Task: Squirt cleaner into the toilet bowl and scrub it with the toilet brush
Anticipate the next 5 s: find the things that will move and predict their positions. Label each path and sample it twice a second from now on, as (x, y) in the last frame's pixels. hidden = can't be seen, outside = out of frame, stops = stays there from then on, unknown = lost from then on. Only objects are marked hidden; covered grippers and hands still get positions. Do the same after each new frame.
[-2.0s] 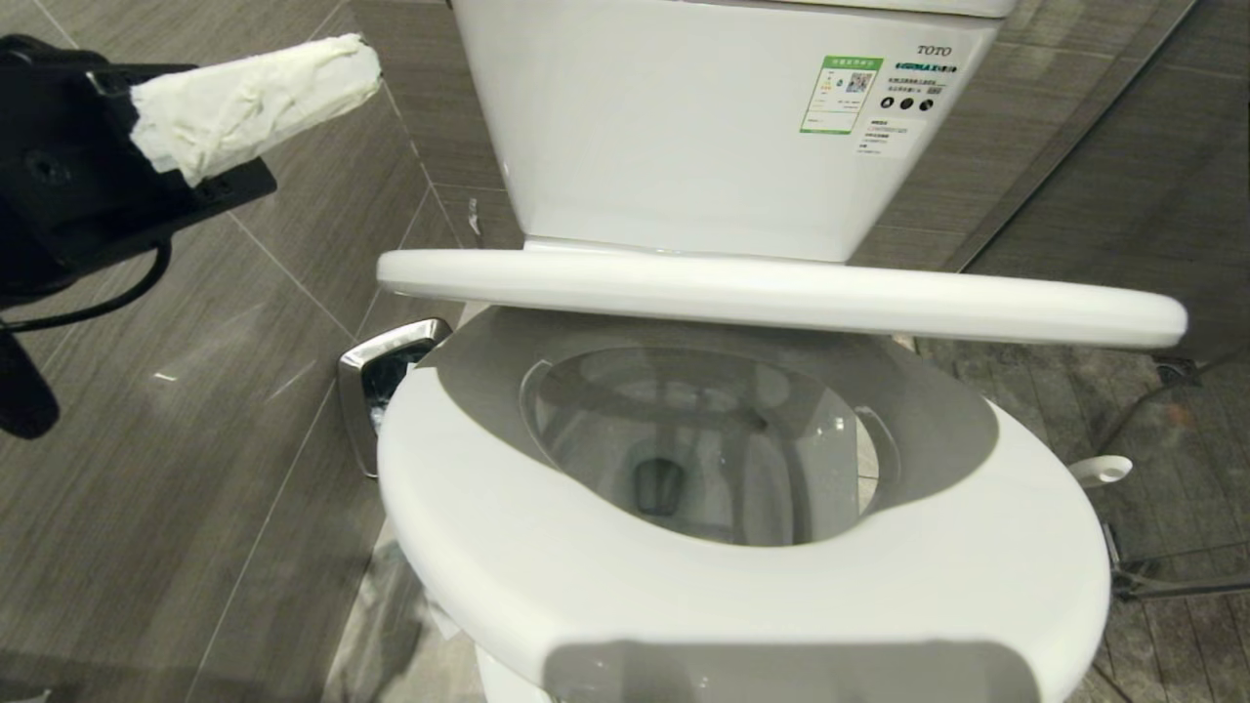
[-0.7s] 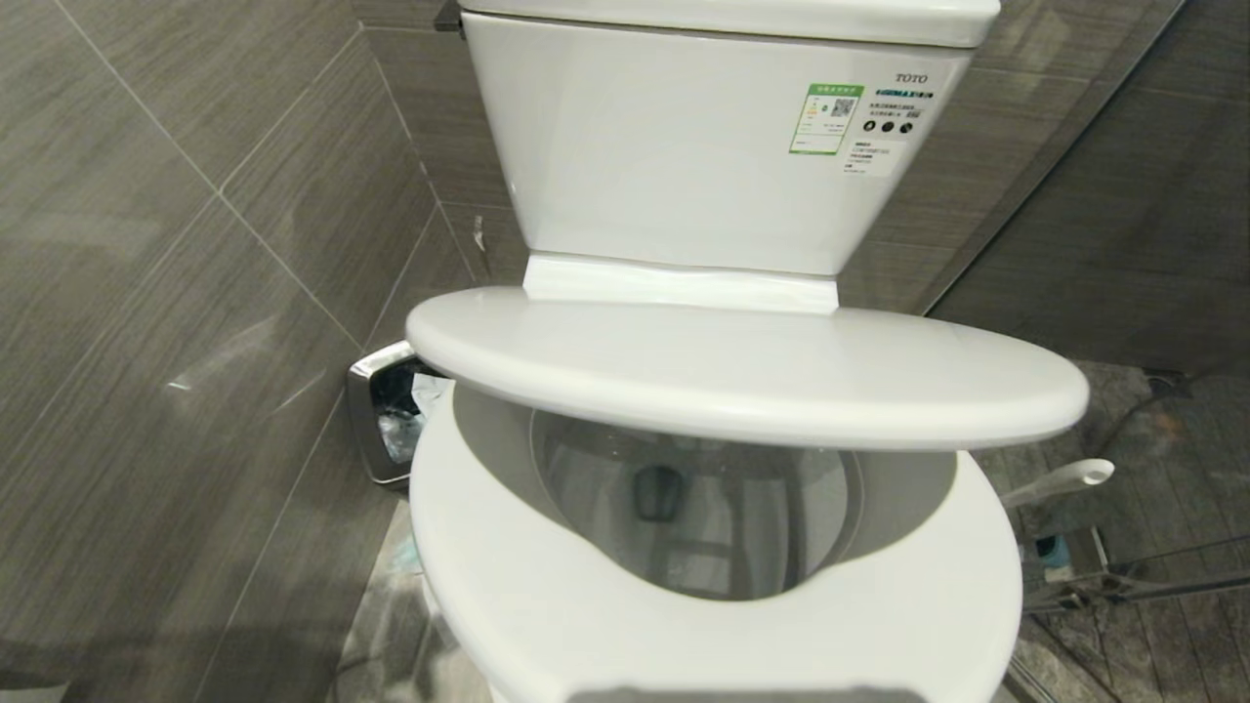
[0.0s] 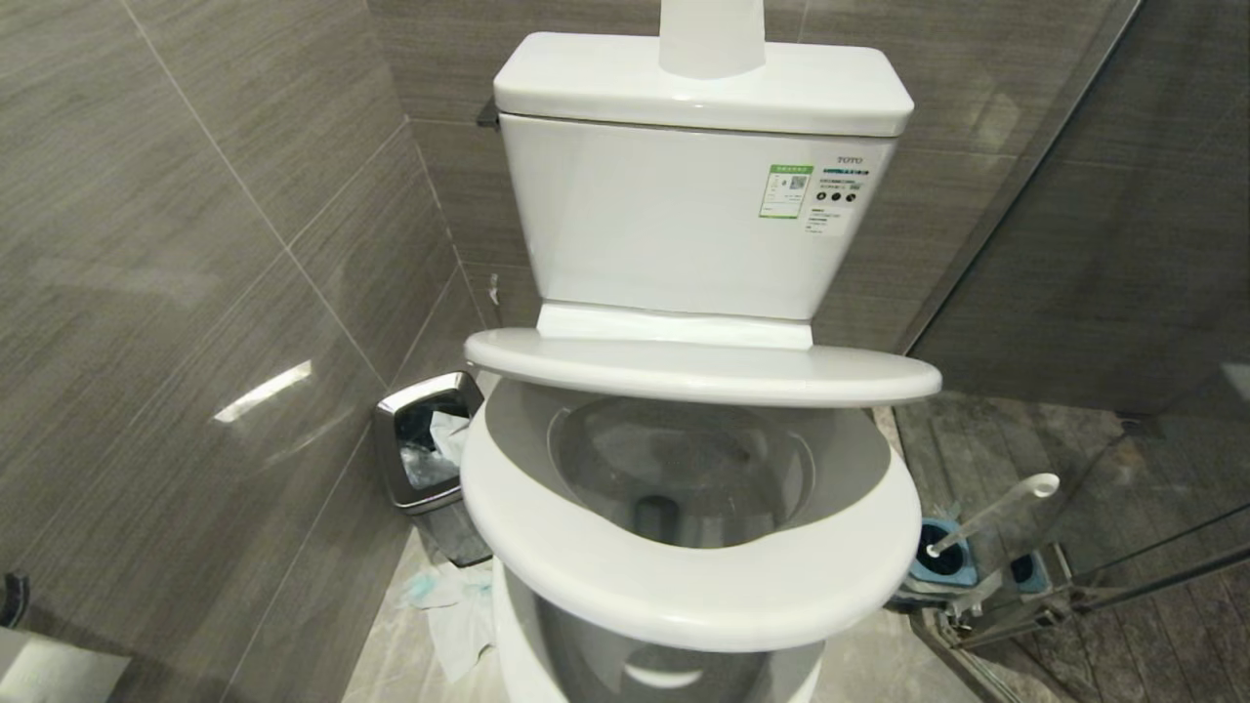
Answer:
white toilet lid: (703, 367) (691, 381) (690, 391) (689, 400) (688, 408) (687, 416) (687, 423) (687, 429) (687, 442) (684, 491) (680, 521)
white toilet seat ring: (691, 502) (684, 494) (684, 501) (682, 507) (680, 514) (680, 520) (680, 524) (680, 528) (679, 532) (678, 537) (676, 542)
robot's left gripper: outside outside outside outside outside outside (403, 305) (577, 318) (622, 402) (623, 490) (640, 543)

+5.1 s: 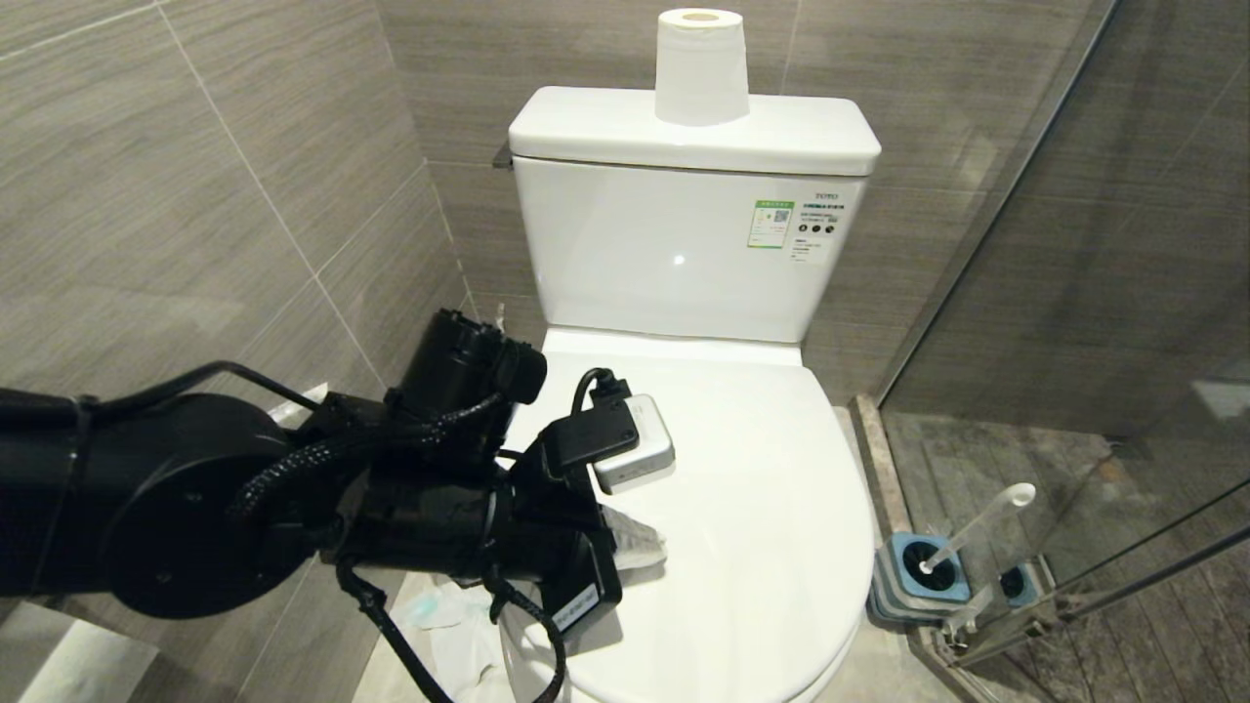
white toilet lid: (680, 525) (676, 541) stops
robot's left gripper: (643, 546) (666, 566) (649, 617) (631, 642) (638, 643) (646, 630) (594, 498) (508, 331) (225, 30) outside outside

